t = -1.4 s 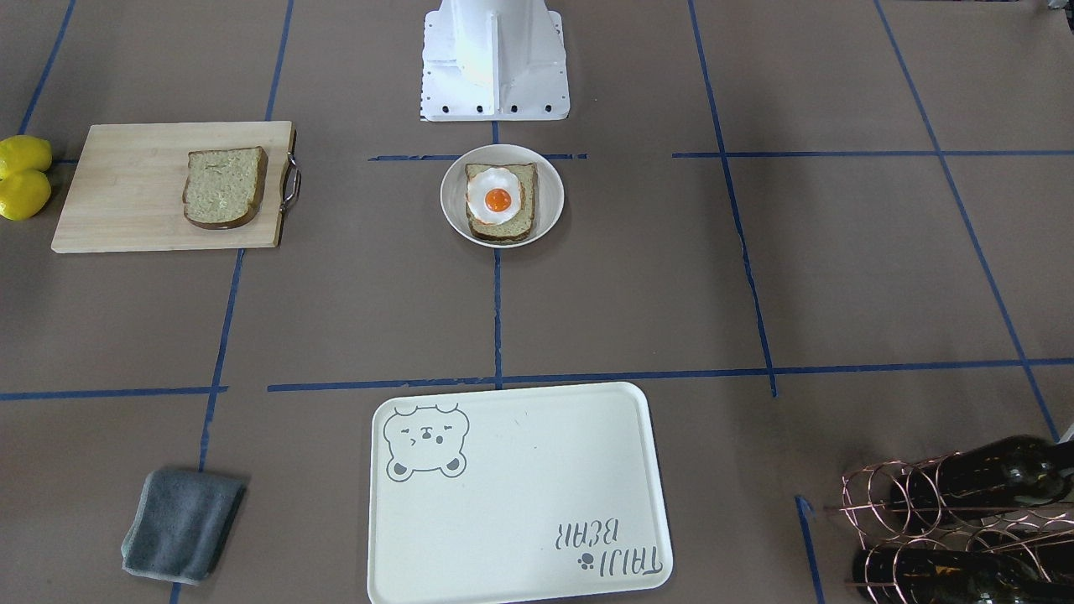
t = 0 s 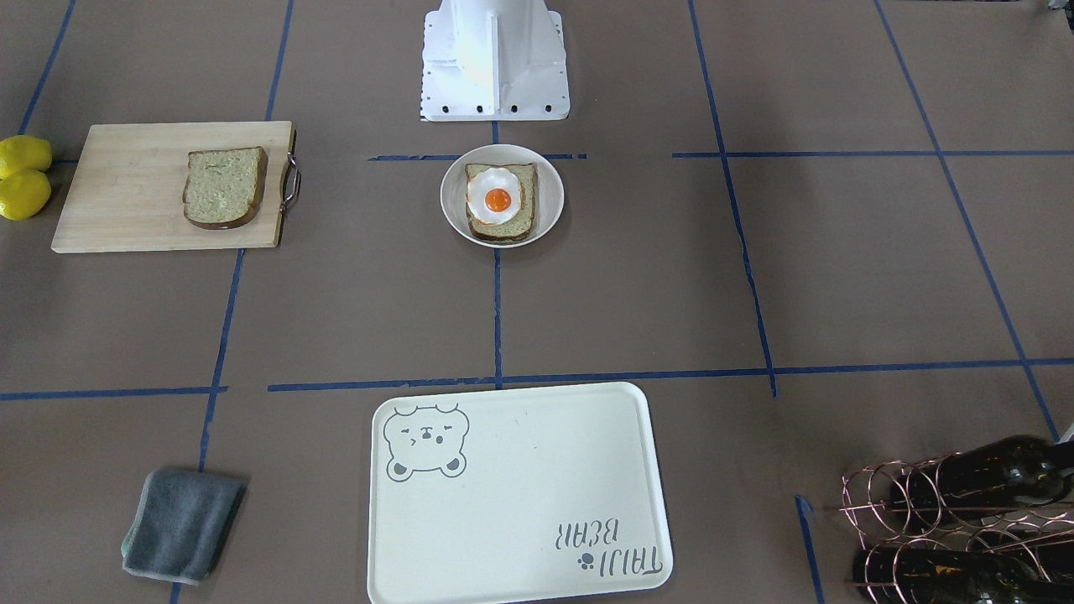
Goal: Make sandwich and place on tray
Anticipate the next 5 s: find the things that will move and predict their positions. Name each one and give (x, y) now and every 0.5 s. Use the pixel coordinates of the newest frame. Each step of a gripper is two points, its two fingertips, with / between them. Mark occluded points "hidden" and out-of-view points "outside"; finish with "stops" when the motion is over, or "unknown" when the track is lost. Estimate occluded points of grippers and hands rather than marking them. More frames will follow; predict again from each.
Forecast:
robot's right gripper: outside outside (67, 201)/(7, 225) (157, 196)/(106, 213) (182, 193)/(148, 204) (193, 189)/(162, 200) (201, 191)/(173, 201) (206, 191)/(182, 199) (204, 192)/(184, 198) (196, 195)/(193, 196) (197, 192)/(195, 192)

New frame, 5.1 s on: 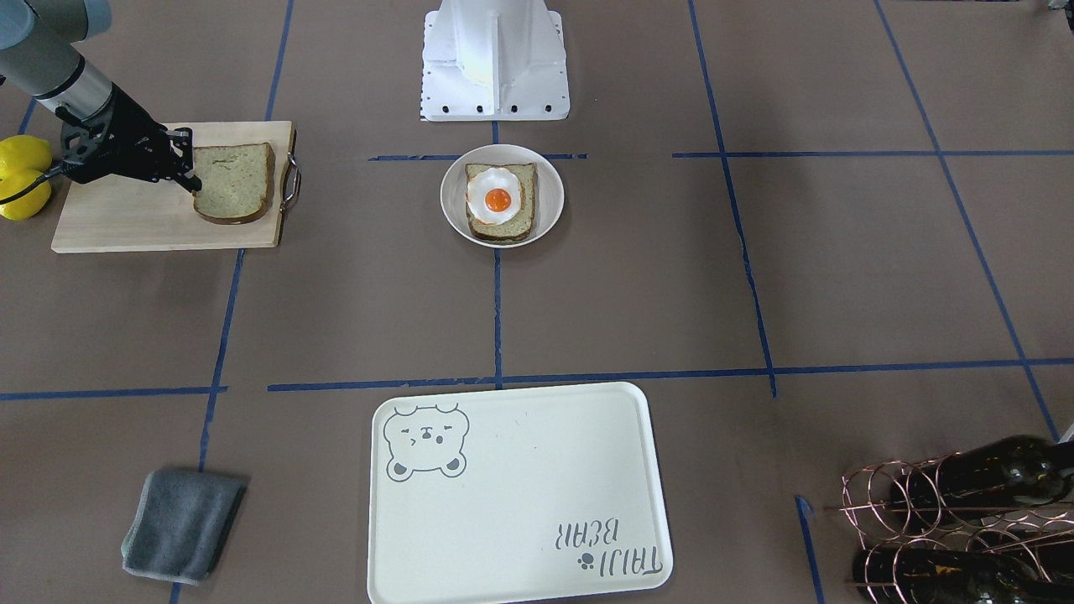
plain bread slice: (233, 183) (298, 180) (364, 178) (424, 176) (469, 177) (502, 179) stops
robot's right gripper: (199, 188)/(197, 189) (224, 169)/(222, 170) (299, 175)/(297, 176) (406, 171)/(404, 172) (466, 169)/(463, 170) (476, 173)/(473, 174) (474, 181)/(472, 182) (475, 184)/(463, 188) (460, 196)/(408, 210) (354, 247)/(293, 264) (133, 266)/(61, 294)

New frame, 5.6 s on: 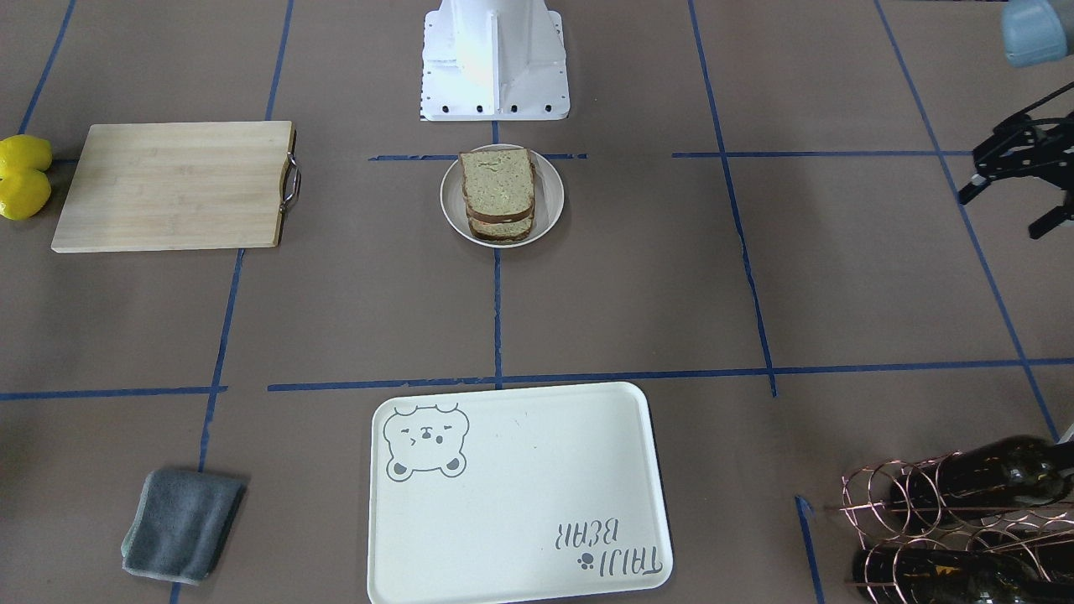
plain bread slice: (498, 185) (498, 185) (498, 185) (498, 185) (498, 185) (493, 185) (493, 185) (493, 194) (493, 207) (493, 220) (499, 303)
white round plate: (502, 196) (502, 196) (502, 196) (502, 196) (501, 196) (497, 196) (497, 196) (497, 204) (498, 217) (498, 229) (509, 310)
bread slice with fried egg: (500, 200) (500, 200) (500, 200) (500, 200) (499, 200) (495, 201) (495, 201) (496, 210) (497, 223) (498, 235) (508, 319)
robot's left gripper: (972, 225)/(909, 194) (805, 213)/(750, 190) (651, 201)/(600, 188) (584, 204)/(540, 199) (568, 208)/(538, 205) (554, 206)/(549, 205) (553, 206)/(548, 205) (550, 204)/(548, 203) (545, 196)/(543, 196) (561, 227)/(559, 227) (581, 306)/(578, 306)

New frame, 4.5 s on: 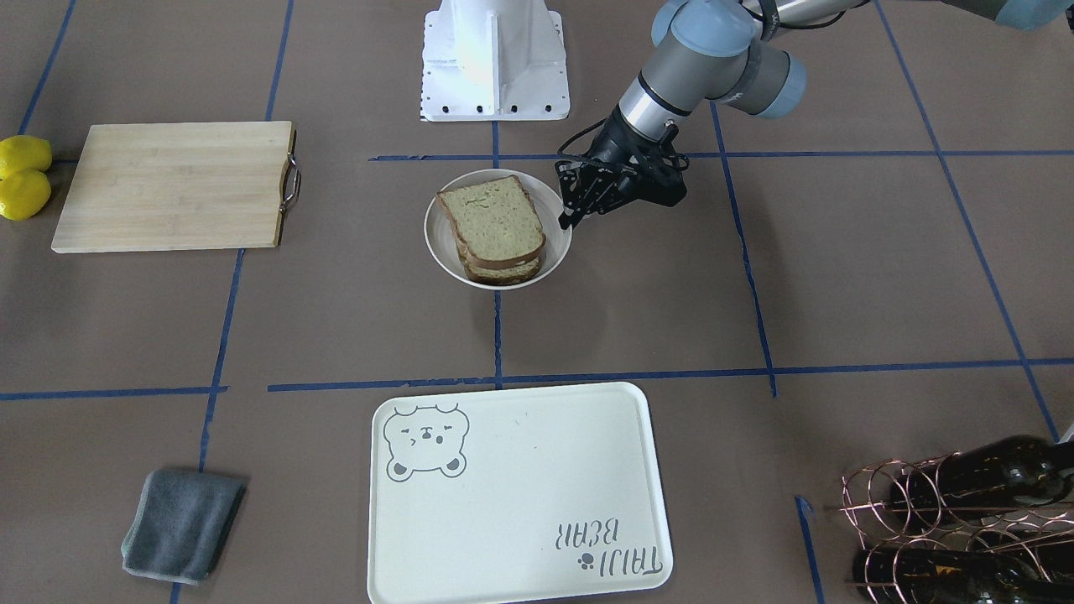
plain bread slice: (493, 221) (500, 311) (505, 381) (508, 416) (511, 451) (513, 475) stops
white round plate: (498, 230) (510, 318) (518, 387) (521, 421) (523, 454) (525, 476) stops
bread slice with fried egg: (498, 237) (509, 327) (516, 397) (519, 430) (522, 463) (524, 485) stops
robot's left gripper: (563, 232)/(561, 231) (583, 316)/(580, 315) (589, 404)/(586, 404) (591, 457)/(589, 457) (599, 471)/(596, 471) (609, 475)/(582, 475) (620, 473)/(556, 471) (653, 428)/(587, 416) (748, 342)/(683, 317) (937, 283)/(862, 256) outside/(1049, 214)

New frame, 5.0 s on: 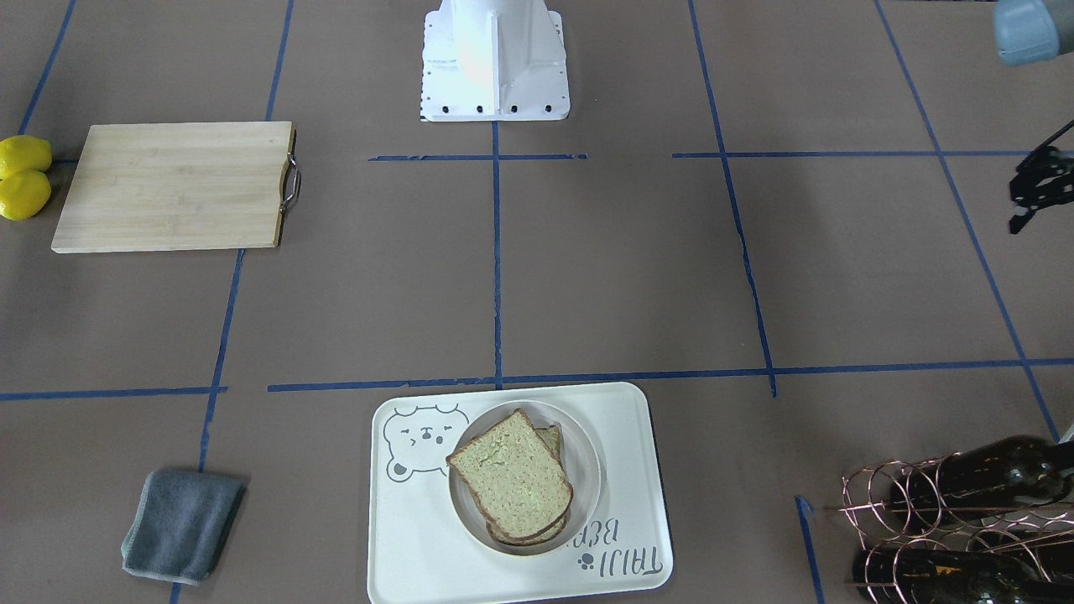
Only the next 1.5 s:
robot's left gripper: outside/(1042, 219) outside outside outside

